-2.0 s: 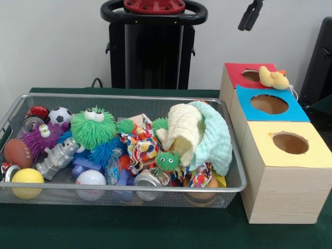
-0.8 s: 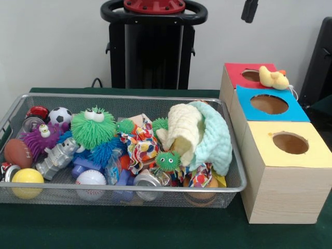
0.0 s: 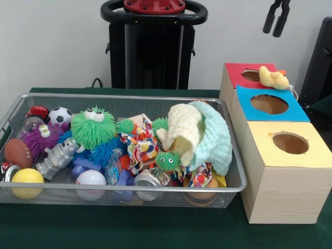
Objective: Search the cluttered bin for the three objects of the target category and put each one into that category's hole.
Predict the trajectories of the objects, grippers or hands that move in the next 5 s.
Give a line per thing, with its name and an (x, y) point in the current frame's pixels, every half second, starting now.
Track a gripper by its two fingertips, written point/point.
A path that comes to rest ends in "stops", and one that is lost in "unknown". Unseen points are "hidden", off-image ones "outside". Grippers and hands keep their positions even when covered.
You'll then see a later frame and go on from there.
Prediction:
gripper: (273, 32)/(265, 29) (275, 45)/(266, 41) (279, 52)/(269, 48) (281, 56)/(272, 53) (282, 68)/(272, 64) (279, 74)/(270, 70) (276, 75)/(267, 72) (282, 73)/(272, 69) (293, 69)/(282, 66) (294, 68)/(282, 65) (289, 67)/(279, 63)

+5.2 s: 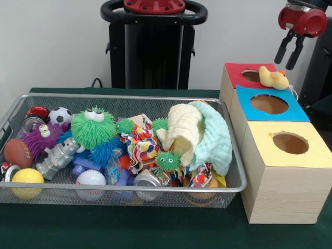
gripper: (286, 63)/(276, 59) (285, 56)/(276, 51) (277, 56)/(269, 51) (264, 60)/(257, 55) (263, 68)/(256, 63) (259, 73)/(252, 67) (258, 75)/(252, 69) (256, 77)/(250, 71) (258, 76)/(252, 70) (261, 77)/(255, 72) (262, 79)/(258, 75)

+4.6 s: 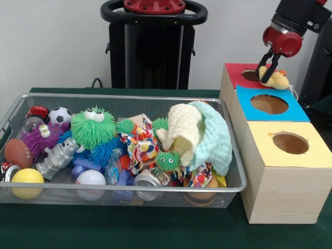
yellow plush duck: (273, 78) (275, 78) (277, 77) (278, 76) (280, 72) (273, 71) (259, 68) (250, 64) (245, 59) (242, 57) (243, 60)
gripper: (262, 78)/(256, 72) (262, 79)/(258, 75) (263, 76)/(263, 76) (264, 75)/(264, 75) (266, 71)/(266, 71) (261, 71)/(260, 71) (243, 66)/(243, 66) (235, 62)/(235, 62) (231, 58)/(231, 58) (228, 54)/(228, 53) (230, 57)/(230, 57)

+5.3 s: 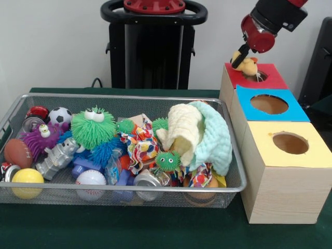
yellow plush duck: (245, 64) (247, 69) (250, 70) (255, 72) (255, 72) (255, 71) (254, 72) (253, 77) hidden hidden hidden
gripper: (232, 62)/(232, 62) (234, 66)/(234, 66) (238, 66)/(238, 66) (244, 68)/(244, 68) (245, 70)/(244, 67) (250, 74)/(245, 62) (249, 74)/(244, 62) (249, 71)/(244, 59) (247, 67)/(242, 55) (247, 65)/(242, 53) (254, 64)/(248, 53)

